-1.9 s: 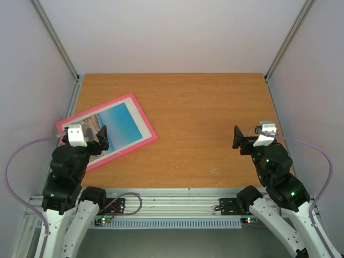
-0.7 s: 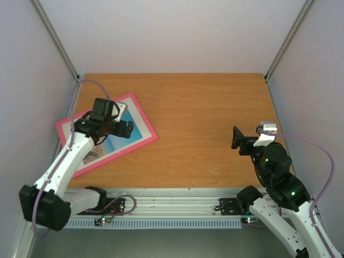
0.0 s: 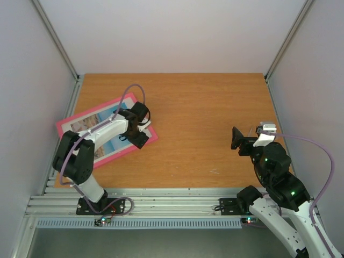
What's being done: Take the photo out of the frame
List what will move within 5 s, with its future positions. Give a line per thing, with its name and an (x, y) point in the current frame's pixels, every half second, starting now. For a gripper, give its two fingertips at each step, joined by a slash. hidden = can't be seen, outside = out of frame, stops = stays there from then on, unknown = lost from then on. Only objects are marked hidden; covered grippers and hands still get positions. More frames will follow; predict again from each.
pink picture frame: (106, 132) (106, 132) (111, 133) (124, 130) (133, 127) (133, 127) (133, 127) (133, 127) (137, 127) (150, 126) (155, 125)
robot's left gripper: (130, 135)/(143, 145) (136, 136)/(146, 145) (151, 139)/(154, 143) (168, 134)/(170, 136) (186, 120)/(191, 126) (158, 131)/(167, 141) (142, 141)/(152, 150) (145, 147)/(152, 154) (159, 142)/(162, 144) (177, 131)/(180, 132) (186, 122)/(194, 120)
robot's right gripper: (232, 131)/(257, 124) (232, 131)/(257, 124) (231, 131)/(256, 124) (231, 130)/(255, 124) (230, 130)/(254, 124) (229, 130)/(254, 123) (228, 130)/(252, 123) (228, 131)/(252, 123) (228, 131)/(252, 123) (228, 131)/(252, 123) (223, 132)/(246, 123)

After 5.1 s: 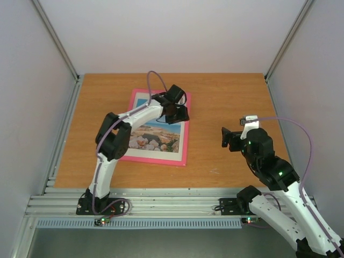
pink picture frame: (156, 125) (156, 125) (156, 125) (158, 125) (165, 126) (169, 126) (170, 127) (170, 128) stops
robot's left gripper: (180, 120)/(190, 119) (132, 126)/(146, 124) (117, 140)/(128, 136) (122, 142)/(130, 138) (133, 146)/(139, 144) (138, 148)/(142, 147) stops
robot's right gripper: (222, 132)/(244, 123) (202, 141)/(220, 131) (190, 150)/(206, 139) (185, 156)/(199, 143) (178, 163)/(190, 147) (171, 174)/(175, 154) (163, 181)/(161, 162) (158, 178)/(156, 161) (159, 170)/(157, 158) (159, 164)/(157, 157) (157, 159)/(156, 156)

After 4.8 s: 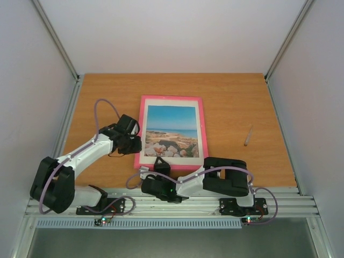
pink picture frame: (171, 131) (171, 127) (161, 114) (160, 106) (173, 107) (176, 113) (165, 124) (160, 128) stops
robot's left gripper: (139, 149)/(142, 149) (119, 130)/(132, 126) (89, 135)/(106, 129) (91, 140)/(109, 134) (105, 149)/(121, 141) (112, 150)/(126, 142) (113, 153)/(127, 145) (114, 158)/(128, 149) (116, 158)/(132, 149) (122, 155)/(138, 147) (126, 151)/(142, 145)
robot's right gripper: (158, 161)/(157, 158) (156, 152)/(156, 150) (153, 133)/(154, 130) (159, 116)/(163, 113) (183, 124)/(186, 124) (190, 133)/(193, 134) (180, 142)/(185, 144) (179, 153)/(190, 157) (187, 156)/(204, 156) (192, 140)/(209, 135) (190, 140)/(206, 135)

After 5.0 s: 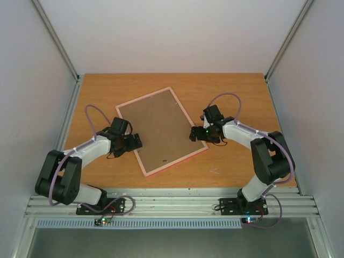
pink picture frame: (160, 129) (166, 131) (172, 132) stops
small clear screwdriver: hidden hidden (248, 137) hidden hidden hidden (246, 136) (236, 131) (210, 132) (180, 136) (166, 140)
robot's left gripper: (126, 151)/(143, 144) (136, 147)/(153, 142) (142, 144)/(158, 140) (132, 142)/(148, 137) (128, 141)/(144, 136) (128, 144)/(144, 139) (130, 145)/(145, 141) (132, 145)/(147, 141) (138, 145)/(151, 140) (153, 139)/(163, 135) (158, 135)/(163, 132)
robot's right gripper: (190, 141)/(205, 136) (192, 152)/(206, 147) (197, 160)/(212, 155) (213, 146)/(232, 143) (234, 140)/(252, 141) (240, 139)/(250, 141) (244, 138)/(247, 139) (237, 133)/(239, 133) (207, 134)/(209, 133) (177, 141)/(179, 140) (163, 146)/(164, 144)

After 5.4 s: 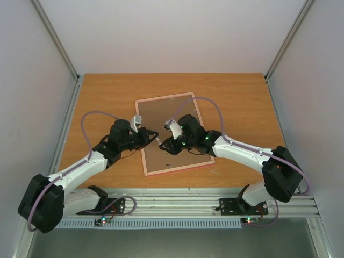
small clear screwdriver: (160, 143) (158, 144) (156, 145) (156, 146) stops
robot's left gripper: (158, 134)/(158, 134) (153, 137)/(153, 137) (153, 138)/(153, 137) (140, 145)/(146, 140) (135, 157)/(144, 152) (141, 162)/(147, 159) (144, 161)/(147, 159) (144, 160)/(147, 159) (144, 160)/(147, 159) (143, 161)/(146, 159) (139, 162)/(144, 160)
robot's right gripper: (160, 148)/(162, 145) (157, 152)/(159, 147) (155, 147)/(156, 145) (158, 150)/(158, 148) (158, 153)/(159, 152) (158, 157)/(158, 156) (156, 154)/(156, 152) (157, 154)/(157, 152) (158, 155)/(158, 153) (160, 155)/(160, 153) (163, 155)/(163, 153)

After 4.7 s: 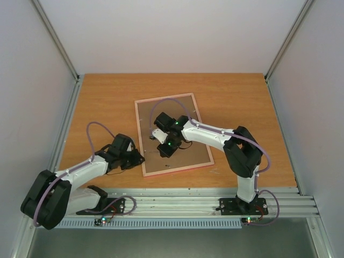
pink picture frame: (173, 133) (173, 133) (173, 133) (173, 133) (173, 133) (173, 133) (173, 133) (173, 133) (173, 133) (177, 136) (183, 143)
small clear screwdriver: (158, 152) (155, 146) (153, 146) (153, 149) (154, 151) (156, 151) (158, 152) (167, 142) (171, 139) (173, 137) (170, 130)
robot's left gripper: (142, 161)/(145, 160) (139, 162)/(144, 160) (142, 162)/(146, 160) (143, 162)/(146, 161) (143, 161)/(146, 161) (143, 161)/(146, 160) (139, 160)/(144, 158) (139, 138)/(145, 136) (139, 134)/(144, 133) (146, 135)/(148, 134) (152, 139)/(155, 138)
robot's right gripper: (162, 157)/(162, 155) (157, 150)/(158, 149) (154, 150)/(155, 149) (155, 154)/(155, 152) (156, 156)/(156, 154) (159, 157)/(159, 155) (162, 157)/(163, 156) (170, 145)/(171, 143) (173, 143)/(174, 142) (174, 140)/(175, 139) (170, 133)/(171, 132)

